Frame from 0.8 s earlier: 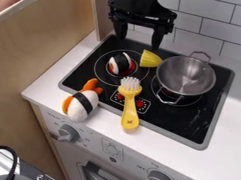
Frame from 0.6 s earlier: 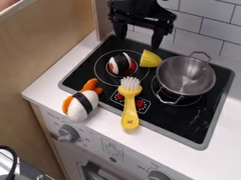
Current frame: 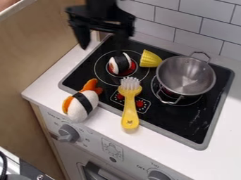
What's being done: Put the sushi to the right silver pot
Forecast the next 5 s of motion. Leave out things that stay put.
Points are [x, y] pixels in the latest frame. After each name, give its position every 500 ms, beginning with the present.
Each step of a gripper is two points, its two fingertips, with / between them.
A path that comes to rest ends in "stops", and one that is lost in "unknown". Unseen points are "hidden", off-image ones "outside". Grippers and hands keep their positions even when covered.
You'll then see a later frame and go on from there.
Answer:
plush shrimp sushi: [82, 101] [82, 101] [82, 101] [82, 101] [82, 101] [81, 99] [82, 96] [80, 93] [83, 80] [112, 61] [150, 47]
black robot gripper: [84, 49]/[119, 53] [68, 49]/[97, 59] [61, 61]/[88, 72] [58, 77]/[86, 91] [61, 93]/[88, 107] [65, 103]/[91, 116] [69, 105]/[93, 116] [66, 105]/[91, 116] [67, 92]/[97, 102] [94, 72]/[130, 81] [132, 59]/[166, 65]

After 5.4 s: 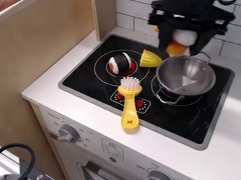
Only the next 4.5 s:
plush shrimp sushi: [178, 37] [186, 46] [190, 54] [189, 68] [188, 76] stops
black robot gripper: [162, 51]/[192, 55] [172, 59]/[201, 62] [175, 65]/[203, 67] [172, 68]/[204, 71] [169, 68]/[205, 72] [168, 62]/[206, 68] [157, 55]/[196, 59] [133, 53]/[173, 59] [116, 55]/[154, 61] [104, 58]/[140, 64]

